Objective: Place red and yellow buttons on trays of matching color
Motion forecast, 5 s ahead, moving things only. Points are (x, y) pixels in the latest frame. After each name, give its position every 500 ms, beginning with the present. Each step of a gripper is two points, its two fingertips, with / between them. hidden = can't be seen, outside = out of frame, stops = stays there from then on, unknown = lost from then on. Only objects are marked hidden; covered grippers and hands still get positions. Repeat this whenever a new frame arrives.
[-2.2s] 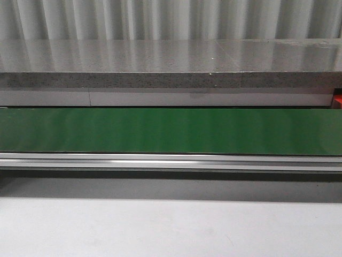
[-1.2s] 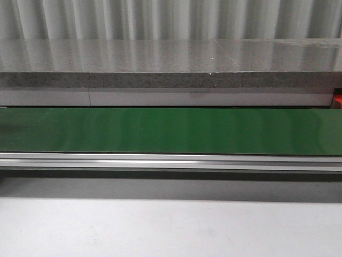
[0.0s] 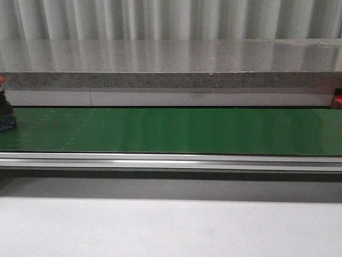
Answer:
red mushroom push button: (1, 105) (15, 105) (34, 105) (53, 105) (73, 105) (92, 105) (110, 105) (130, 105) (151, 105) (171, 106) (192, 106)

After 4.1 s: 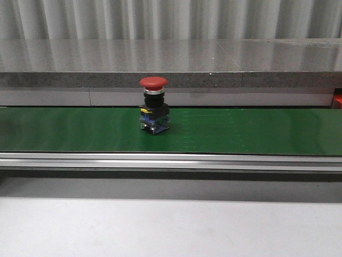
red mushroom push button: (154, 105) (175, 106) (196, 106) (216, 106) (237, 106) (257, 106) (278, 106) (297, 106) hidden hidden hidden
yellow mushroom push button: hidden hidden hidden (25, 105) (44, 105) (63, 105) (83, 105) (103, 105) (123, 106) (143, 106) (164, 106)
robot's right gripper: outside outside outside outside outside outside (290, 71)/(331, 72) (281, 106)/(304, 105) outside outside outside

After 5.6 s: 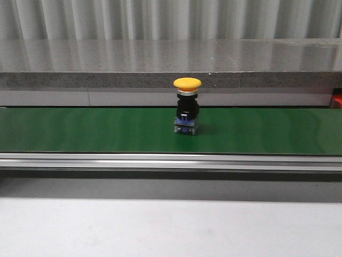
yellow mushroom push button: (187, 106) (208, 106) (228, 106) (249, 106) (294, 89) (341, 63) hidden hidden hidden hidden hidden
robot's right gripper: outside outside (265, 95)/(294, 88) (238, 100)/(266, 95) (259, 95)/(276, 93) outside outside outside outside outside outside

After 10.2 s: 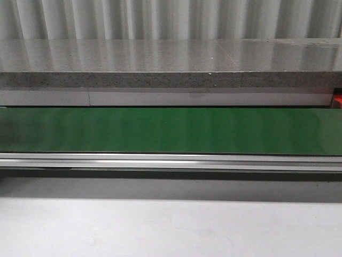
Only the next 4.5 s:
red mushroom push button: hidden hidden hidden (6, 108) (22, 108) (43, 108) (62, 108) (82, 108) (102, 108) (121, 108)

